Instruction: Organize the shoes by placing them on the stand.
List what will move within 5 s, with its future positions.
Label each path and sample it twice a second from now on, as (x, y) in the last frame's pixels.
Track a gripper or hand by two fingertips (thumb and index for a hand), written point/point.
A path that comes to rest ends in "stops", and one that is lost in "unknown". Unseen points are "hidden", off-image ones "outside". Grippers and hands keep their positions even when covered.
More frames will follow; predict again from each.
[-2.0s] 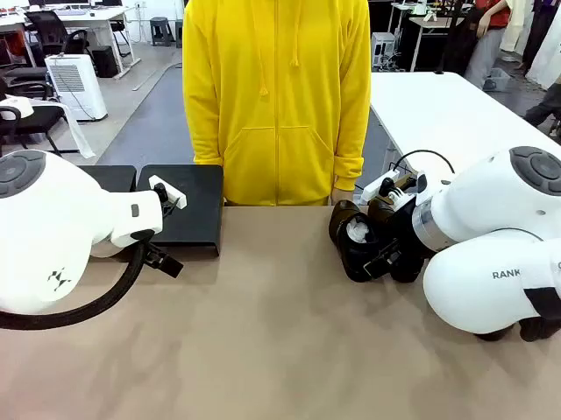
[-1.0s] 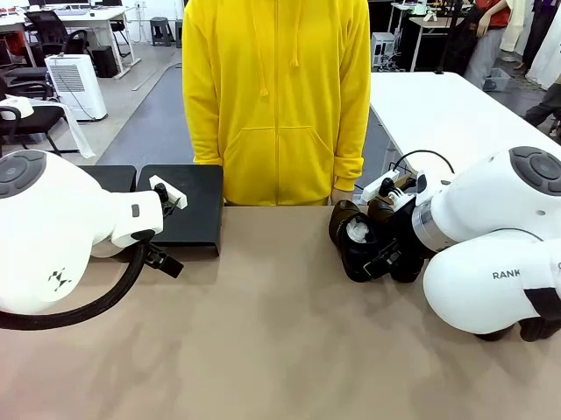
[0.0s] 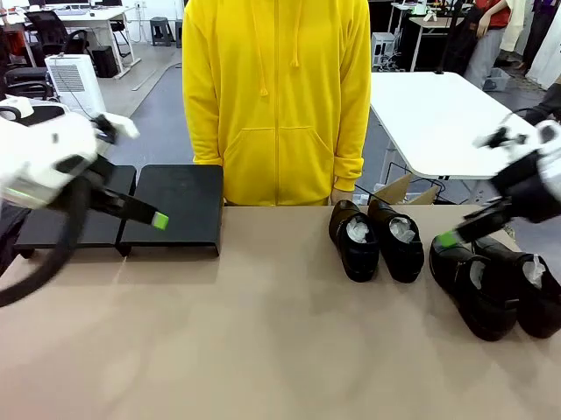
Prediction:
black leather shoe: (353, 241) (353, 241) (353, 241) (350, 235) (345, 228) (314, 155) (303, 127) (303, 115) (304, 110) (306, 104) (300, 101)
reddish-brown shoe brush: hidden hidden hidden hidden hidden hidden (246, 159) (289, 97) (291, 92) (292, 87) (283, 83)
hand on the left: outside outside outside outside outside outside (247, 151)/(253, 160) (288, 89)/(307, 79) (289, 83)/(306, 73) (291, 77)/(306, 67) (283, 77)/(297, 69)
hand on the right: (332, 204)/(340, 212) (334, 203)/(342, 210) (341, 199)/(365, 209) (338, 203)/(368, 212) (331, 208)/(365, 216) (308, 131)/(325, 153) (303, 107)/(313, 137) (311, 95)/(305, 137) (315, 92)/(304, 133) (318, 88)/(303, 128) (311, 97)/(301, 125)
robot's left gripper: (164, 226)/(131, 214) (106, 215)/(76, 209) (82, 217)/(57, 215) stops
robot's right gripper: (462, 223)/(438, 239) (535, 216)/(529, 218) (553, 220)/(550, 217) (557, 222)/(553, 219) (558, 223)/(554, 220) (551, 217)/(541, 216) (523, 218)/(489, 221) (524, 219)/(490, 222) (543, 225)/(501, 228) (537, 244)/(508, 246) (523, 266)/(494, 270)

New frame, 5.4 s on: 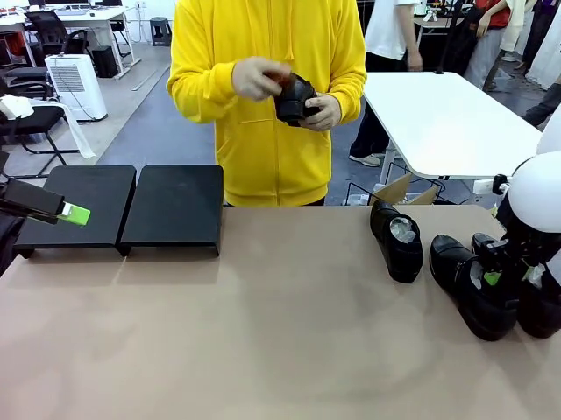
black leather shoe: (295, 99) (295, 121) (290, 138) (286, 150) (288, 155) (289, 158) (293, 162) (291, 162) (300, 146) (309, 131) (317, 115)
black leather shoe: (473, 288) (473, 288) (473, 288) (473, 288) (473, 286) (489, 263) (494, 264) (469, 255) (410, 286) (351, 316) (292, 346)
reddish-brown shoe brush: (276, 81) (282, 102) (286, 127) (288, 133) (288, 140) (294, 142) (297, 135) (296, 144) (294, 133) (292, 121) (290, 109)
hand on the left: (277, 77)/(290, 71) (283, 96)/(301, 97) (289, 117)/(306, 122) (290, 126)/(307, 133) (289, 133)/(304, 143) (295, 133)/(311, 144) (299, 126)/(314, 133) (300, 136)/(314, 147) (297, 125)/(307, 140) (295, 115)/(299, 132) (293, 104)/(292, 125)
hand on the right: (306, 103)/(300, 123) (310, 113)/(306, 133) (306, 119)/(304, 143) (306, 122)/(304, 152) (305, 127)/(309, 154) (308, 128)/(311, 157) (312, 129)/(316, 161) (310, 131)/(314, 160) (317, 122)/(318, 151) (324, 113)/(321, 143) (331, 103)/(325, 134)
robot's right gripper: (518, 277)/(490, 280) (508, 281)/(481, 284) (501, 286)/(474, 287) (495, 288)/(485, 289) (493, 289)/(491, 289) (513, 264)/(510, 264) (516, 266)/(514, 265) (491, 258)/(488, 258) (387, 314)/(383, 314) (325, 353)/(322, 353) (316, 343)/(305, 342)

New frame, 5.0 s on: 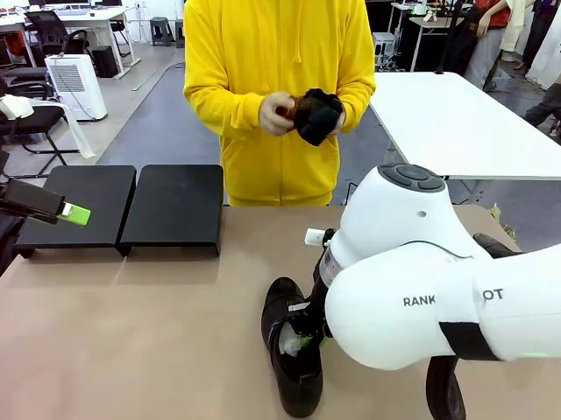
black leather shoe: (317, 115) (331, 116) (318, 115) (331, 113) (338, 112) (340, 112) (340, 112) (339, 113) (338, 118) (345, 119) (344, 114)
reddish-brown shoe brush: (290, 109) (299, 95) (296, 92) (297, 95) (300, 99) (305, 97) (304, 98) (303, 102) (312, 100) (306, 108) (307, 102)
hand on the left: (293, 104)/(292, 125) (296, 88)/(310, 82) (295, 84)/(310, 79) (295, 87)/(310, 84) (298, 89)/(311, 87) (302, 87)/(315, 84) (305, 88)/(320, 84) (310, 90)/(327, 89) (319, 89)/(337, 86) (313, 96)/(330, 94) (311, 90)/(327, 87)
hand on the right: (331, 103)/(325, 134) (342, 100)/(333, 131) (333, 99)/(322, 129) (337, 96)/(302, 123) (340, 96)/(305, 123) (341, 96)/(308, 124) (347, 105)/(316, 133) (356, 121)/(329, 143) (359, 122)/(333, 146) (365, 121)/(341, 146) (358, 117)/(331, 140)
robot's left gripper: (84, 219)/(58, 217) (84, 219)/(58, 217) (84, 219)/(58, 217) (84, 219)/(58, 217) (84, 219)/(58, 217) (124, 220)/(94, 225) (175, 249)/(137, 259) (250, 295)/(202, 295) (320, 327)/(265, 326) (352, 337)/(296, 340) (359, 341)/(306, 348)
robot's right gripper: (316, 343)/(305, 342) (342, 335)/(306, 332) (365, 321)/(315, 319) (362, 330)/(313, 328) (371, 310)/(321, 309) (486, 244)/(431, 233) (508, 253)/(452, 239) (506, 249)/(450, 235) stops

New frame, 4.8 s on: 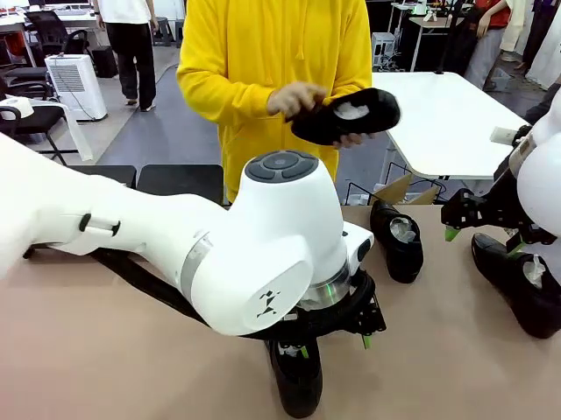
black leather shoe: (345, 116) (342, 110) (346, 104) (352, 97) (352, 89) (344, 93) (339, 112) (344, 123) (351, 130) (340, 127) (341, 166)
black leather shoe: (292, 346) (292, 346) (292, 346) (293, 346) (294, 346) (283, 332) (182, 258) (140, 217) (118, 188) (114, 183) (124, 184)
reddish-brown shoe brush: (304, 106) (310, 95) (314, 92) (316, 95) (318, 96) (315, 96) (323, 93) (293, 107) (252, 125) (251, 137) (255, 144)
hand on the left: (311, 94)/(327, 91) (312, 85)/(328, 80) (317, 83)/(324, 87) (326, 87)/(320, 107) (325, 85)/(327, 100) (320, 82)/(324, 95) (330, 81)/(346, 78) (299, 97)/(307, 100) (258, 117)/(252, 134) (254, 126)/(257, 136) (259, 133)/(260, 145)
hand on the right: (365, 121)/(337, 144) (349, 112)/(320, 132) (336, 107)/(313, 130) (331, 107)/(314, 136) (335, 105)/(311, 134) (333, 107)/(311, 125) (357, 115)/(333, 136) (358, 112)/(337, 142) (351, 107)/(335, 145) (346, 100)/(331, 138) (336, 140)/(352, 165)
robot's left gripper: (366, 343)/(311, 350) (349, 339)/(298, 346) (346, 345)/(303, 350) (333, 348)/(312, 350) (319, 350)/(317, 350) (316, 341)/(314, 341) (214, 258)/(212, 257) (144, 185)/(142, 185) (143, 182)/(141, 181) (127, 176)/(125, 176) (150, 183)/(148, 182)

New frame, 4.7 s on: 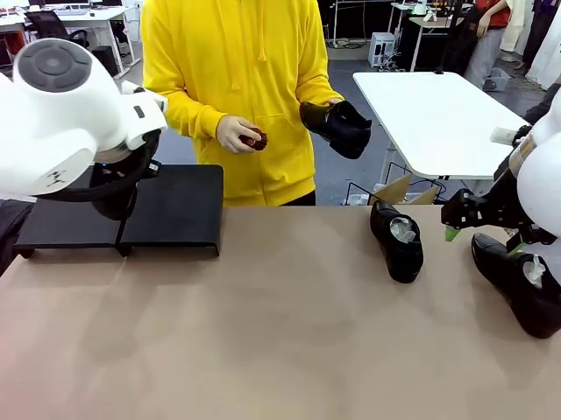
black leather shoe: (337, 128) (344, 192) (347, 227) (349, 241) stops
black leather shoe: (397, 241) (397, 241) (397, 241) (397, 241) (397, 241) (397, 241) (397, 241) (397, 241) (396, 241) (379, 175) (355, 134)
black leather shoe: (114, 178) (131, 188) (133, 191) (138, 195) (142, 199) stops
reddish-brown shoe brush: (253, 139) (257, 148) (259, 150) (262, 152) (262, 153) (259, 153) (256, 151) (261, 150) (254, 150) (259, 154) (260, 152)
hand on the left: (256, 129)/(260, 138) (260, 136)/(260, 149) (263, 138)/(262, 153) (266, 140)/(266, 155) (265, 141)/(266, 156) (262, 142)/(264, 157) (259, 140)/(261, 154) (264, 139)/(265, 153) (258, 140)/(255, 154) (263, 143)/(262, 158) (264, 141)/(264, 155)
hand on the right: (337, 101)/(331, 136) (335, 166)/(366, 185) (341, 201)/(368, 216) (344, 215)/(370, 228) (340, 205)/(355, 212) (327, 194)/(332, 200) (321, 191)/(326, 197) (358, 197)/(383, 207) (377, 215)/(417, 224) (357, 162)/(373, 184) (337, 124)/(336, 155)
robot's left gripper: (137, 176)/(136, 175) (151, 186)/(149, 185) (154, 192)/(152, 192) (153, 195)/(151, 195) (159, 196)/(150, 194) (168, 186)/(138, 180) (170, 183)/(130, 175) (172, 184)/(132, 177) (201, 189)/(158, 189) (194, 206)/(146, 216) (199, 206)/(151, 216)
robot's right gripper: (506, 249)/(450, 236) (506, 250)/(450, 236) (545, 250)/(483, 241) outside/(505, 235) outside/(504, 237) outside/(500, 242) outside/(500, 241) outside/(500, 241) outside/(500, 241) (546, 256)/(486, 257) (544, 270)/(492, 280)

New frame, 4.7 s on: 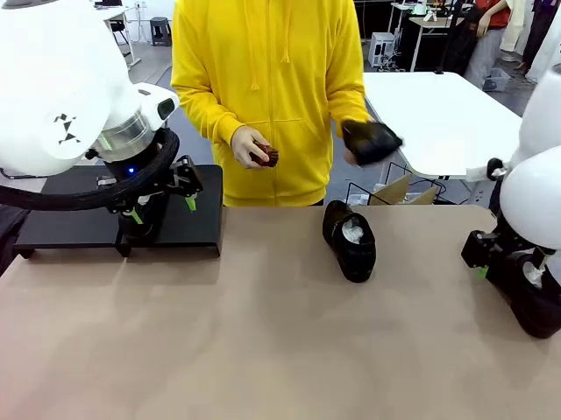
black leather shoe: (371, 142) (344, 129) (317, 117) (303, 115) (307, 114) (305, 109) (309, 109) (316, 111) (321, 113) (317, 113) (310, 119)
black leather shoe: (521, 286) (521, 286) (521, 286) (521, 286) (519, 285) (517, 284) (521, 283) (527, 281) (528, 280) (495, 294) (458, 320)
reddish-brown shoe brush: (264, 156) (258, 150) (253, 144) (281, 106) (295, 94) (288, 96) (289, 97) (293, 98) (300, 98) (302, 98) (295, 109)
hand on the left: (267, 144)/(267, 159) (262, 139)/(261, 153) (256, 134)/(255, 147) (280, 96)/(291, 93) (293, 86)/(310, 80) (286, 87)/(302, 83) (287, 88)/(303, 85) (293, 88)/(308, 84) (299, 88)/(314, 84) (300, 89)/(316, 88) (296, 101)/(312, 107)
hand on the right: (347, 133)/(351, 162) (330, 117)/(326, 151) (313, 102)/(302, 140) (312, 97)/(301, 138) (321, 97)/(309, 137) (322, 94)/(306, 132) (326, 95)/(309, 131) (330, 97)/(314, 133) (334, 100)/(319, 135) (332, 107)/(323, 135) (328, 113)/(325, 134)
robot's right gripper: (534, 266)/(479, 273) (546, 274)/(497, 283) (533, 285)/(488, 290) (522, 289)/(480, 293) (515, 296)/(489, 298) (508, 295)/(503, 296) (513, 296)/(510, 296) (521, 271)/(518, 270) (521, 281)/(518, 281) (473, 295)/(470, 295) (449, 327)/(446, 327)

